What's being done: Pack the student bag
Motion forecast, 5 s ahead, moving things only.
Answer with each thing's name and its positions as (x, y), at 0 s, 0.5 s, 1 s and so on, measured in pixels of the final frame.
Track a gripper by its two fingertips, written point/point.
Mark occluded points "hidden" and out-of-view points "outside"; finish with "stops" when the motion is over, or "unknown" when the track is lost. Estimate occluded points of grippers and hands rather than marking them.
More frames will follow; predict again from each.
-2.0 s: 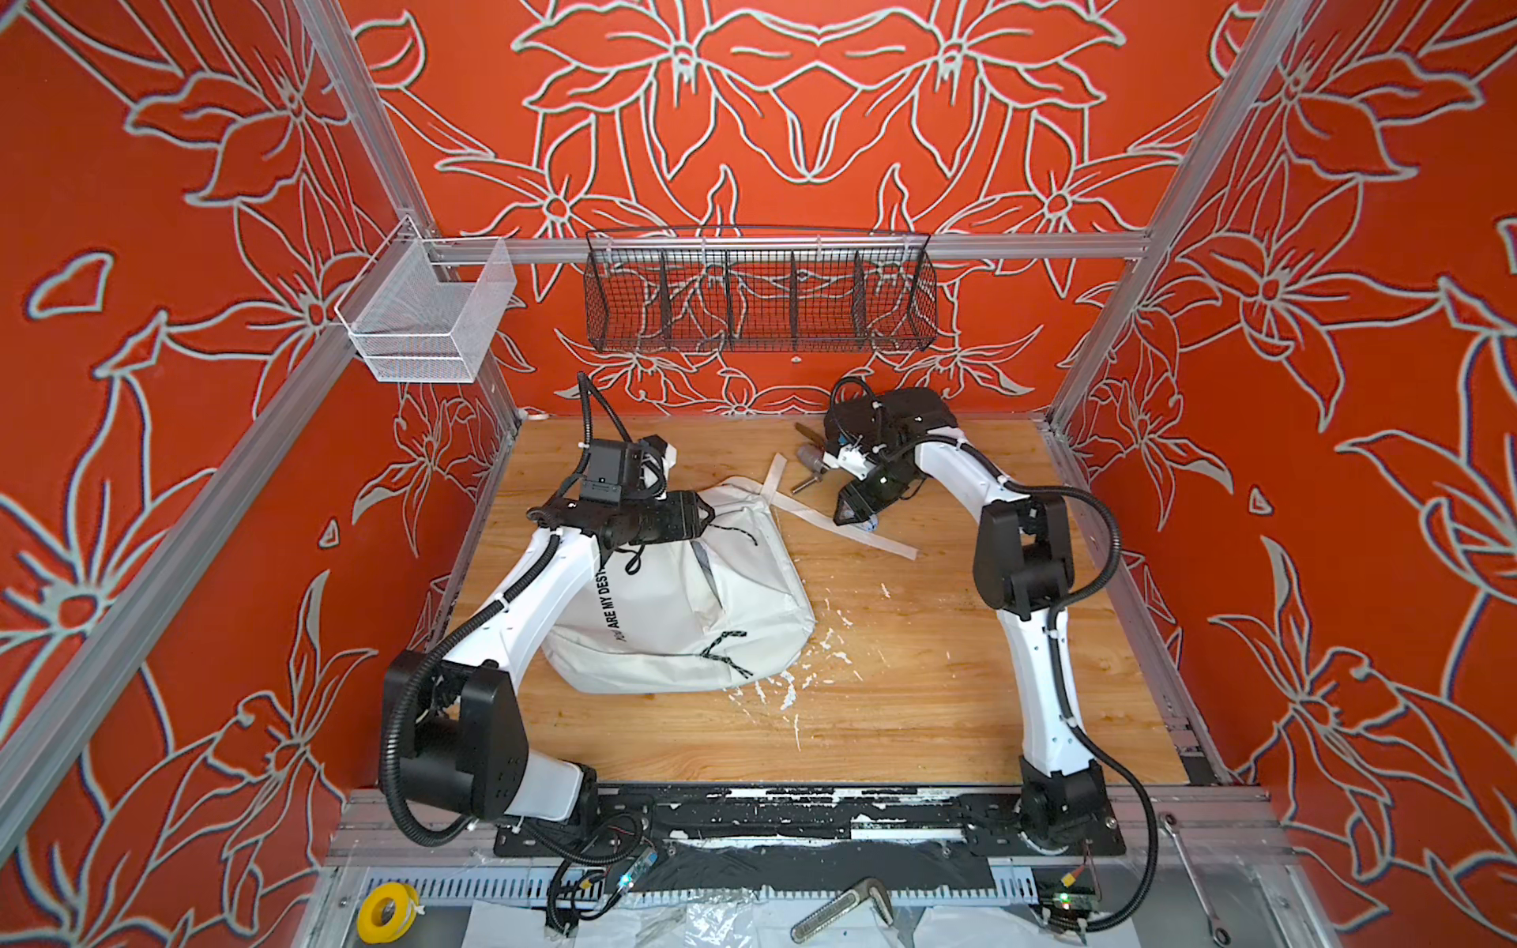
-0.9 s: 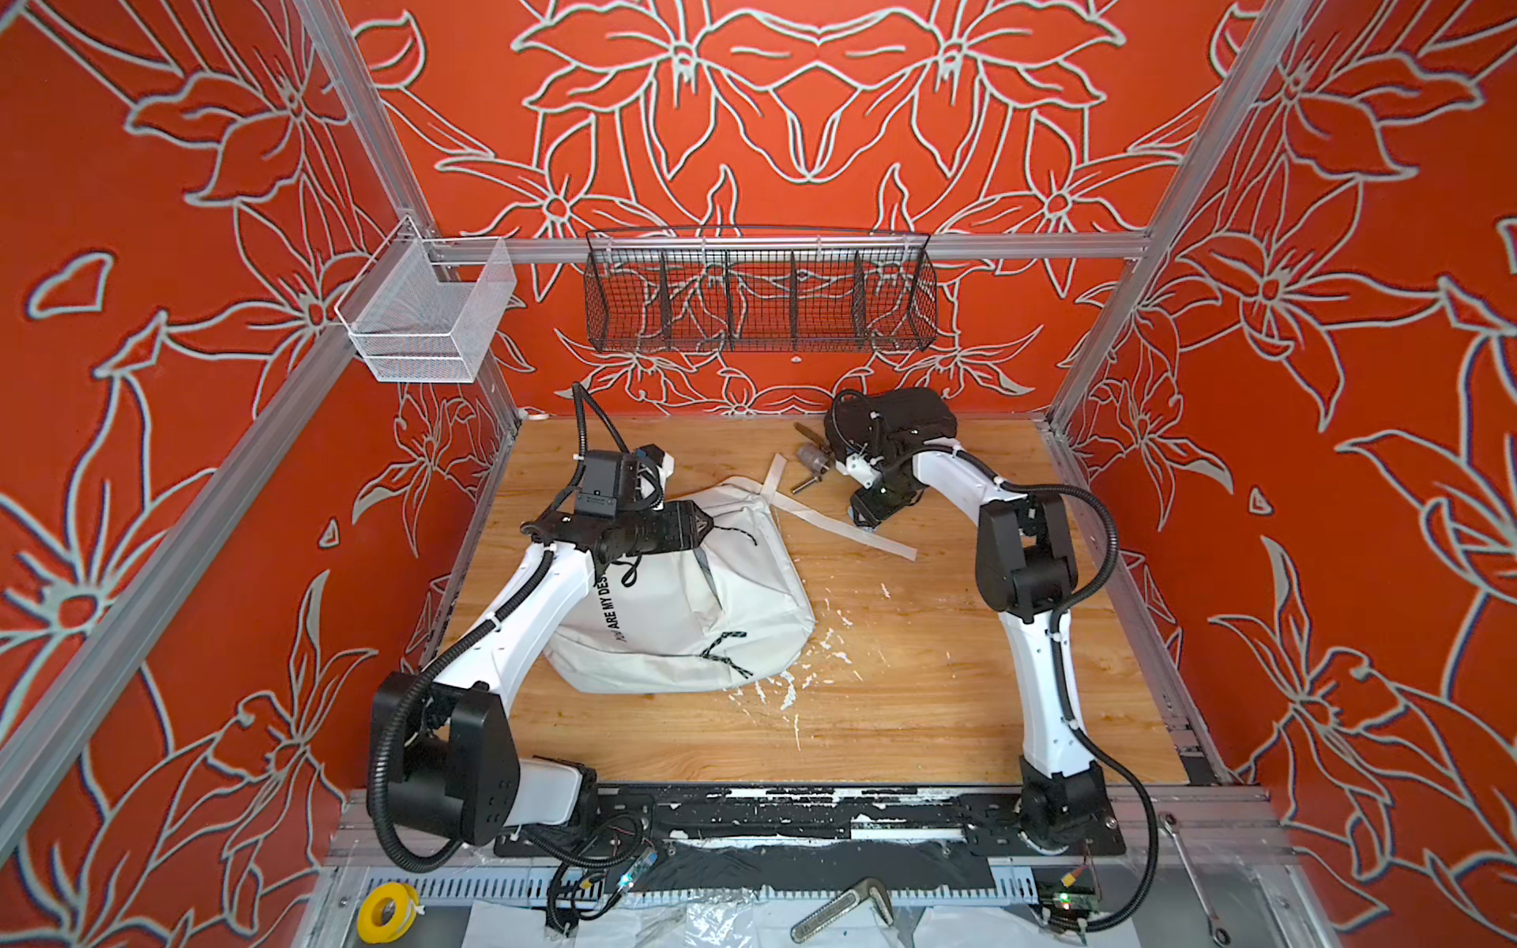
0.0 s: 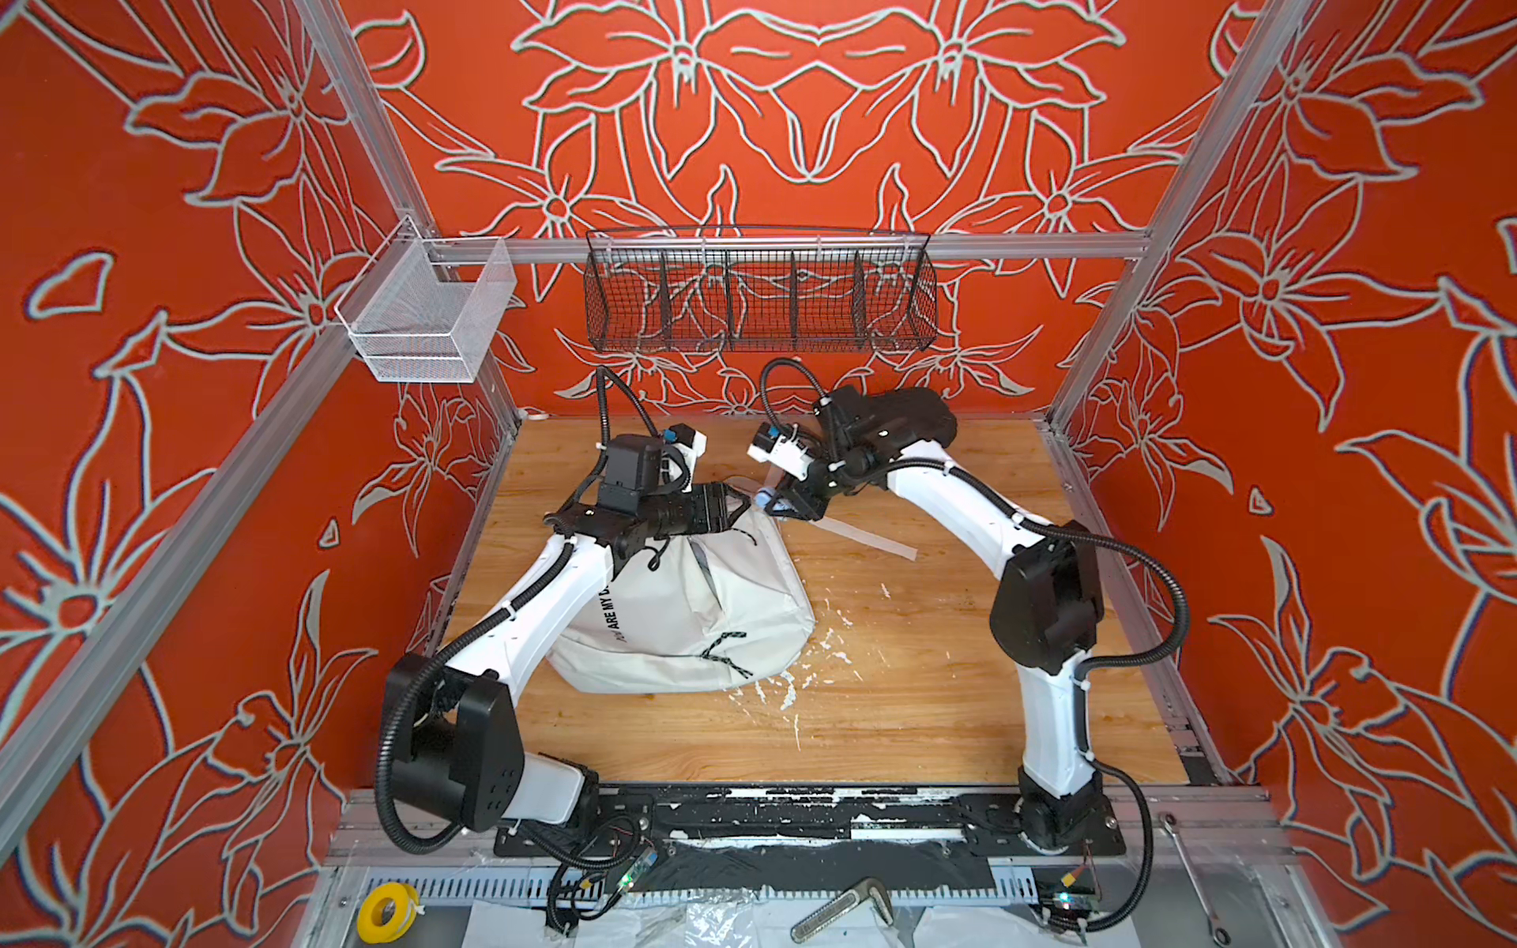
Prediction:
small blue and white packet: (766, 502) (742, 521) (732, 524) (730, 519) (725, 521) (683, 533) (662, 556) (667, 570) (684, 577) stops
robot's left gripper: (720, 503)/(748, 502) (718, 523)/(746, 518) (722, 525)/(746, 515) (729, 517)/(740, 512) (720, 515)/(730, 509) (665, 527)/(676, 521) (646, 550)/(656, 543) (651, 559)/(661, 552) (680, 571)/(688, 565) (688, 582)/(699, 576) (678, 575)/(702, 562)
robot's right gripper: (768, 510)/(774, 497) (740, 532)/(744, 518) (732, 540)/(737, 525) (727, 533)/(732, 517) (725, 547)/(735, 516) (734, 552)/(751, 525) (699, 575)/(716, 559) (709, 564)/(709, 564) (696, 563)/(696, 563) (687, 553)/(687, 553) (690, 546)/(690, 546)

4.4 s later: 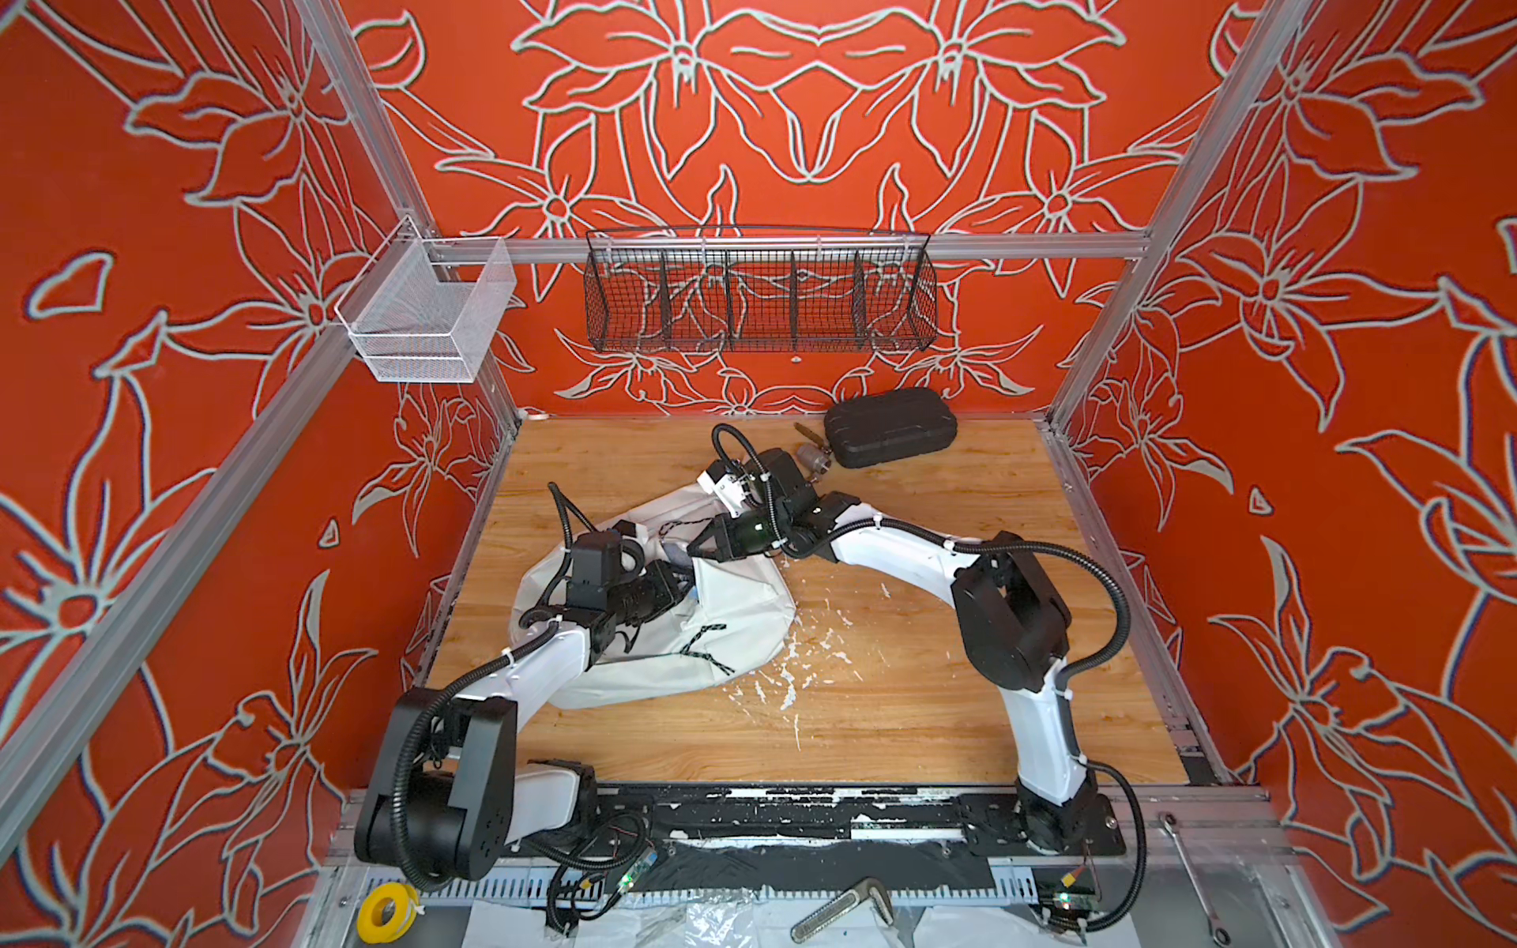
white backpack: (661, 600) (662, 601) (663, 602) (665, 602) (668, 602) (680, 610) (690, 617) stops
small blue and white packet: (680, 574) (681, 577) (682, 581) (687, 584) (693, 585) (706, 572) (713, 563) hidden hidden hidden hidden
robot's left gripper: (688, 583)/(697, 577) (680, 581)/(704, 568) (662, 572)/(688, 560) (655, 586)/(684, 570) (672, 578)/(672, 578) (691, 573)/(691, 573) (705, 570)/(705, 570) (699, 565)/(710, 558) (667, 517)/(685, 503) (665, 534)/(686, 515) (660, 535)/(685, 514)
robot's right gripper: (688, 553)/(688, 553) (691, 546)/(691, 546) (689, 543)/(689, 543) (687, 546)/(687, 546) (693, 551)/(694, 551) (716, 577)/(727, 552) (715, 572)/(729, 542) (713, 568)/(732, 525) (719, 530)/(730, 482) (714, 538)/(714, 510) (711, 539)/(711, 539)

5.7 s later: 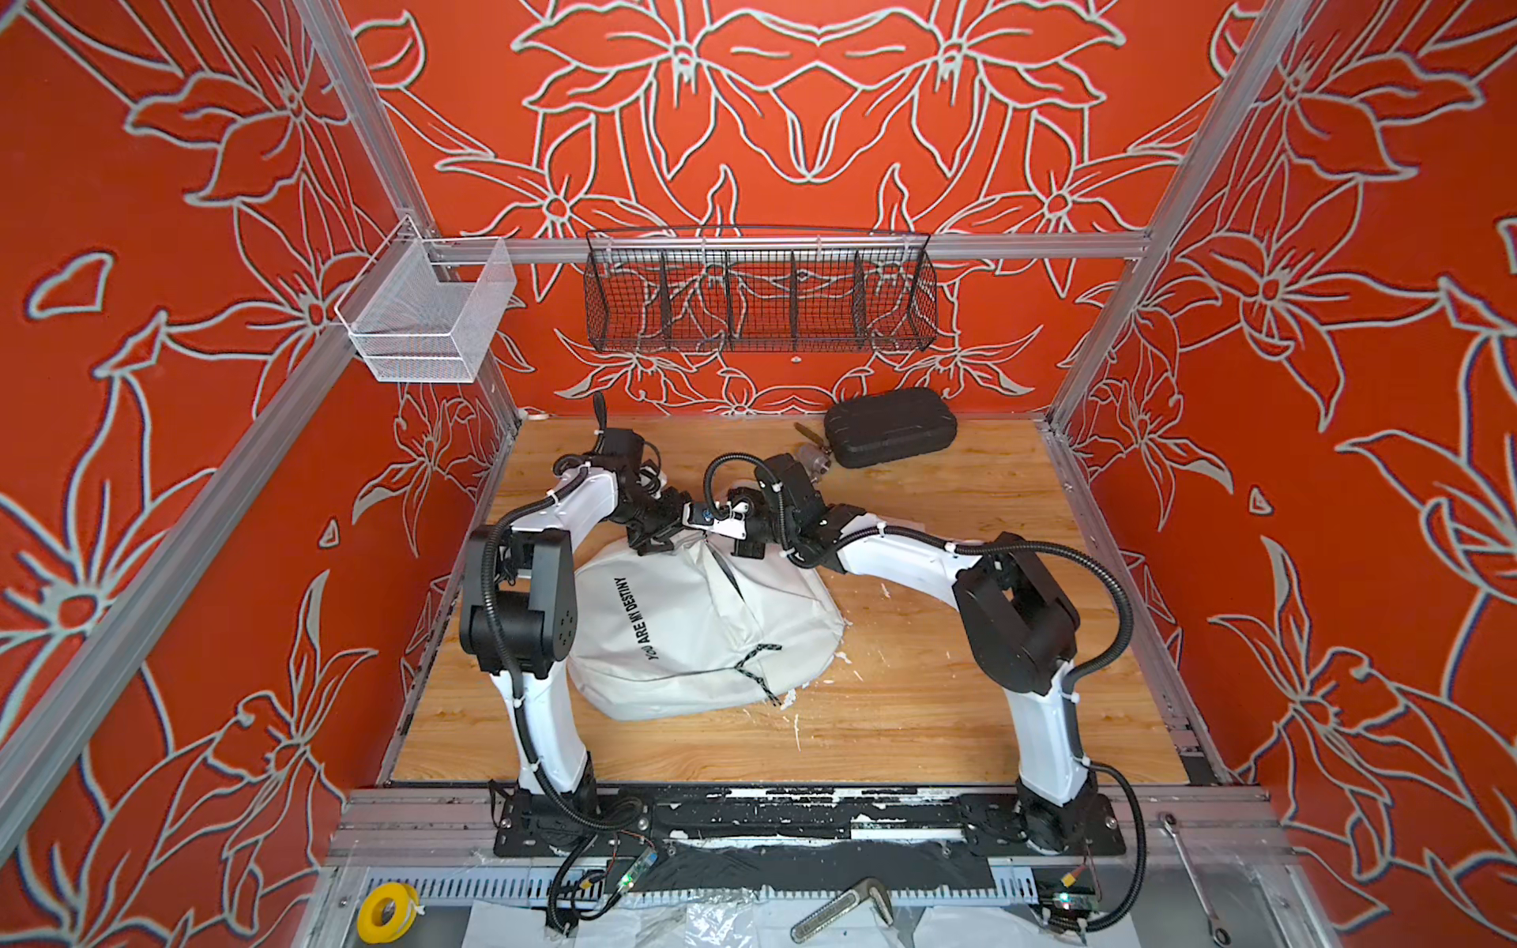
robot's left gripper: (676, 545)/(707, 528) (674, 549)/(694, 537) (678, 518)/(711, 514) (669, 531)/(706, 535) (679, 540)/(691, 540) (678, 518)/(678, 518) (651, 504)/(651, 504) (637, 502)/(667, 494) (681, 565)/(716, 547) (716, 584)/(740, 571) (723, 567)/(723, 567)
robot's right gripper: (706, 524)/(706, 524) (717, 549)/(717, 549) (716, 555)/(716, 555) (718, 555)/(718, 555) (719, 554)/(719, 554) (738, 578)/(738, 578) (750, 604)/(750, 604) (730, 602)/(730, 602) (738, 593)/(738, 593) (744, 599)/(744, 599) (755, 610)/(755, 610)

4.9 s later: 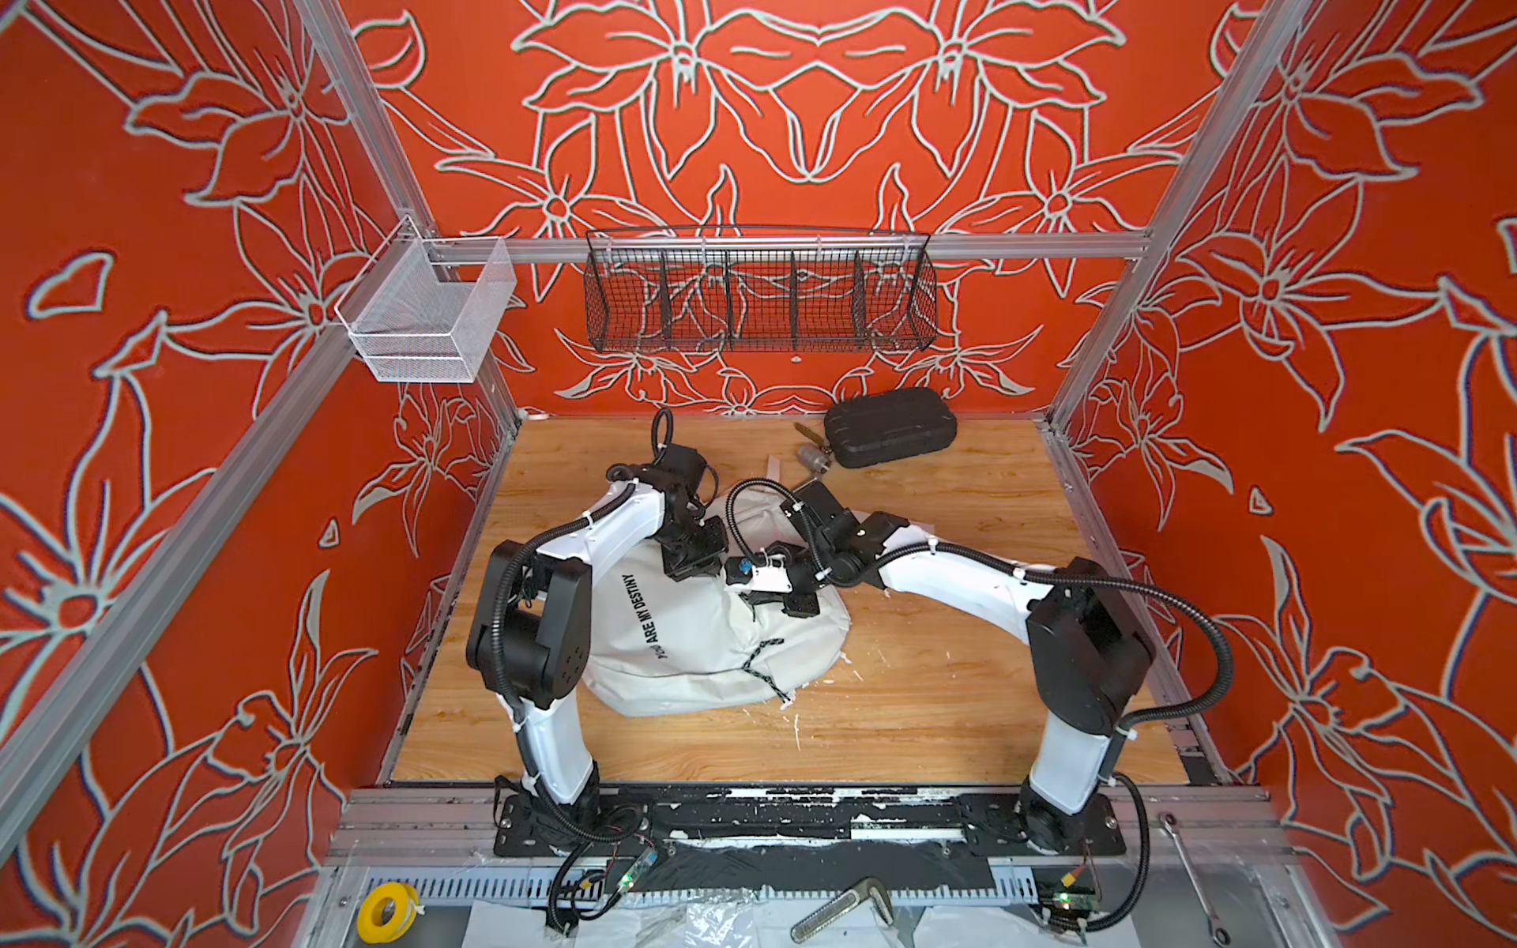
robot's left gripper: (723, 571)/(723, 571) (728, 562)/(728, 562) (734, 563)/(734, 563) (731, 559)/(748, 556) (737, 593)/(762, 583) (744, 589)/(744, 589) (740, 587)/(740, 587) (742, 594)/(742, 594) (741, 578)/(741, 578) stops

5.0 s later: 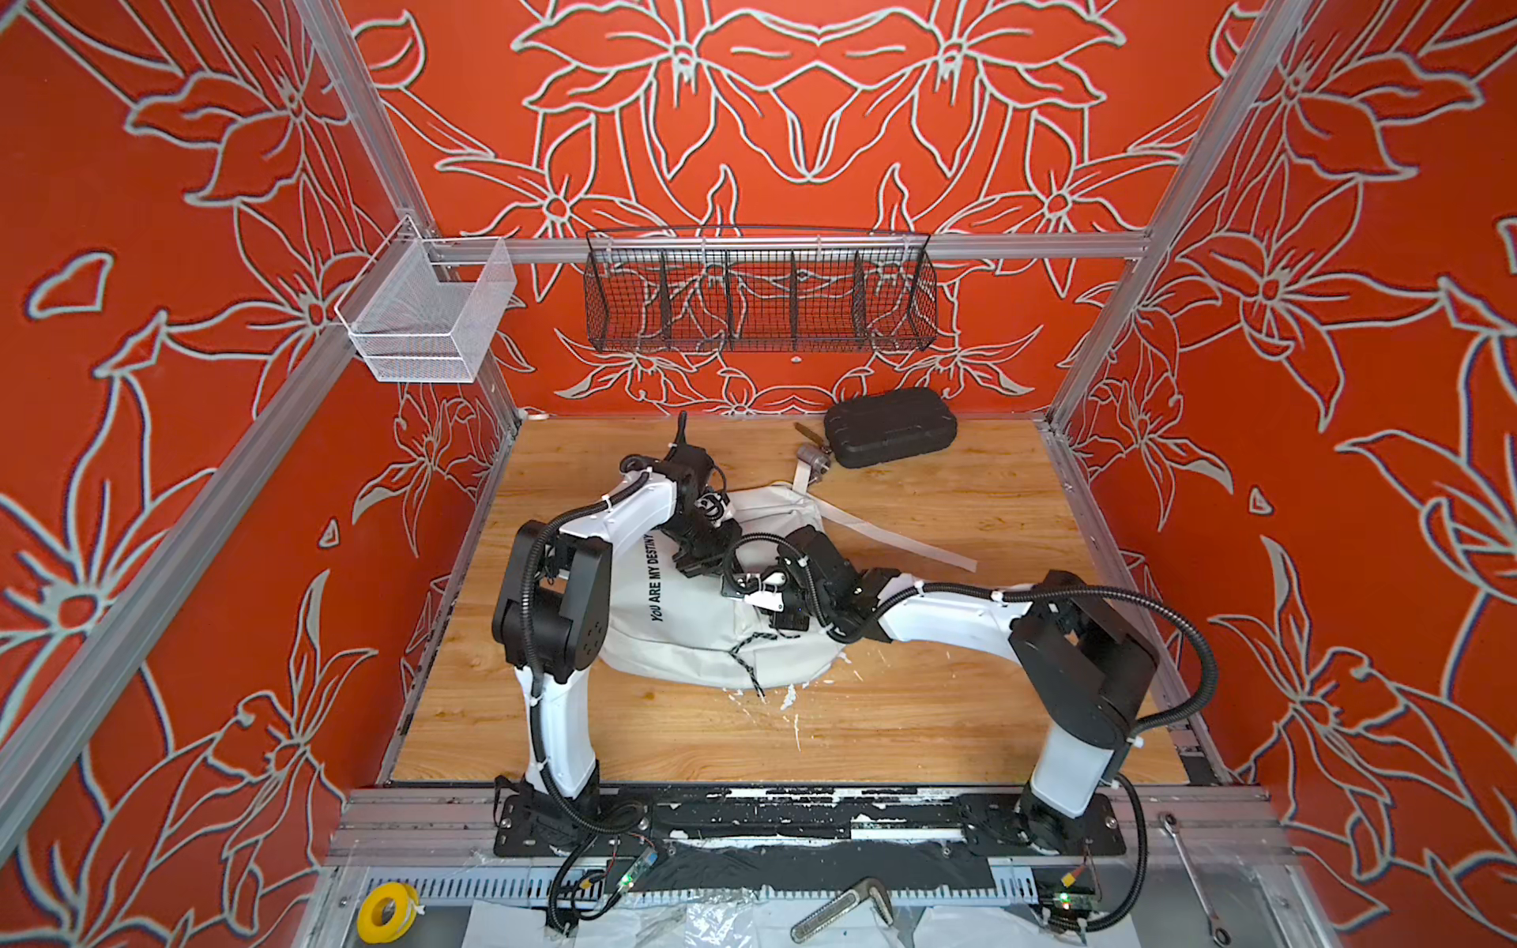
robot's right gripper: (755, 598)/(756, 585) (757, 593)/(760, 570) (751, 586)/(752, 579) (754, 592)/(754, 592) (750, 602)/(750, 597) (752, 595)/(753, 587) (750, 611)/(753, 592) (757, 601)/(757, 601) (763, 625)/(767, 614) stops

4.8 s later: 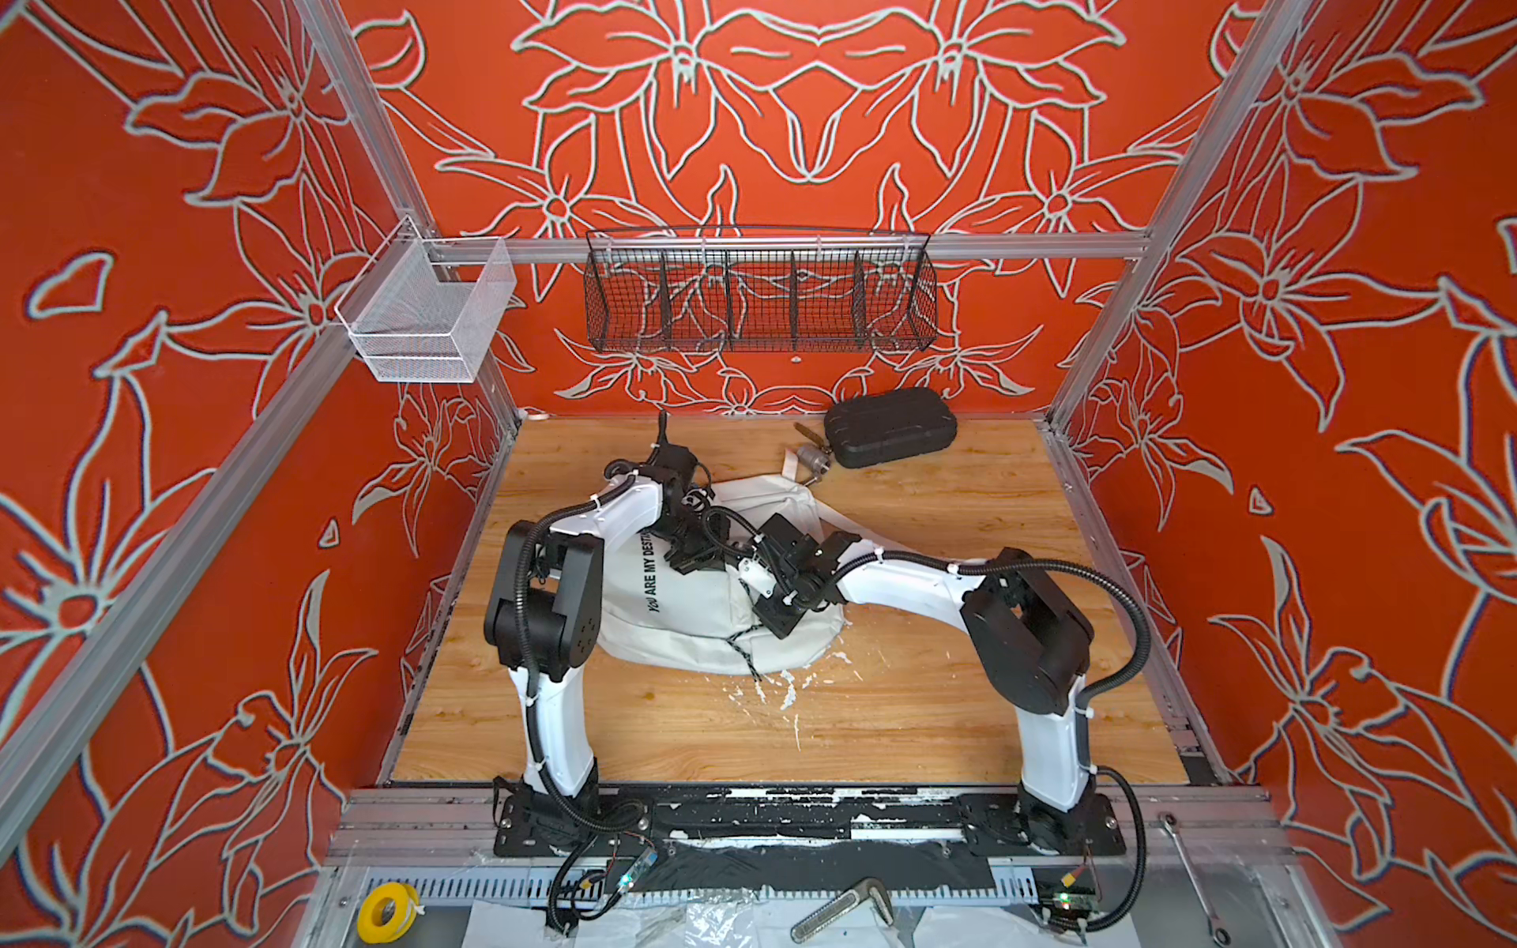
white backpack: (718, 578) (709, 566) (699, 552) (711, 566) stops
robot's left gripper: (736, 566)/(736, 566) (733, 546)/(733, 546) (725, 532)/(725, 532) (734, 546)/(734, 546) stops
robot's right gripper: (767, 617)/(767, 617) (778, 609)/(778, 609) (773, 627)/(780, 618) (751, 571)/(759, 554) (744, 574)/(747, 559) (741, 578)/(745, 566) (739, 583)/(743, 572) (742, 581)/(746, 571) (745, 575)/(746, 573) (749, 580)/(749, 579) (750, 596)/(749, 595)

